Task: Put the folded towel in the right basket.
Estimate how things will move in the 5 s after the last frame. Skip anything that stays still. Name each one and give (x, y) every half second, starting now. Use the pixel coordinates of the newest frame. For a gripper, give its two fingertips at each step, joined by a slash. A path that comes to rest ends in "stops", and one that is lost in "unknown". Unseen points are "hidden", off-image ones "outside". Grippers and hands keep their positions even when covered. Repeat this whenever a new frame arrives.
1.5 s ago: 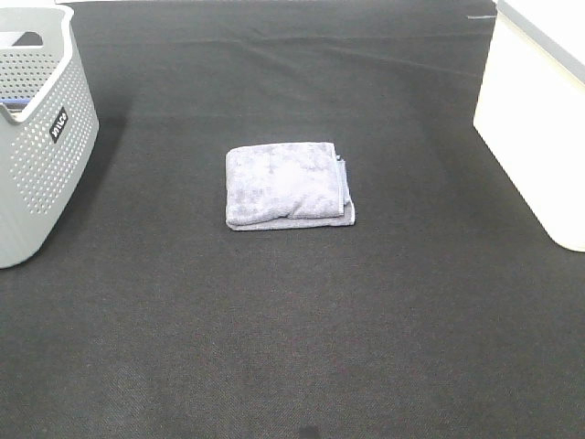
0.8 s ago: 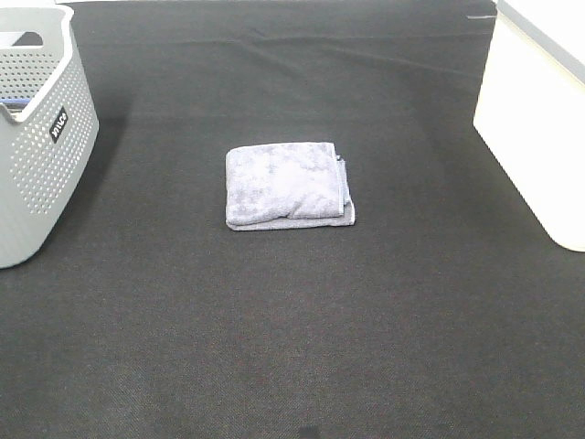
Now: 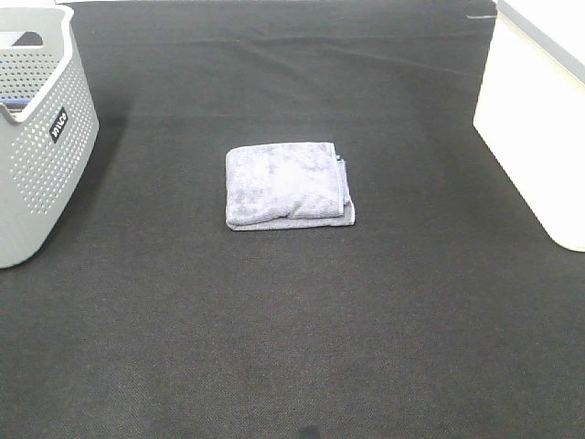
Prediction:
right gripper: outside outside outside outside outside outside outside outside (398, 62)/(447, 74) (343, 136)/(389, 151) (326, 171)/(365, 186)

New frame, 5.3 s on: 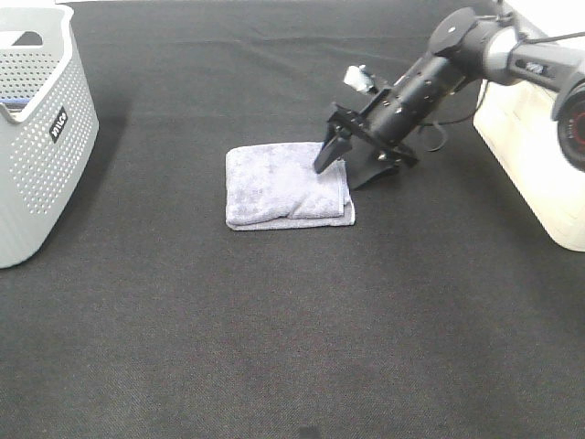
folded lavender towel: (288, 186) (292, 178) (330, 113) (431, 29) hidden hidden hidden hidden hidden hidden hidden
right gripper: (317, 172)/(354, 187) (320, 164)/(341, 168) (344, 89)/(353, 88) outside outside outside outside outside outside outside outside

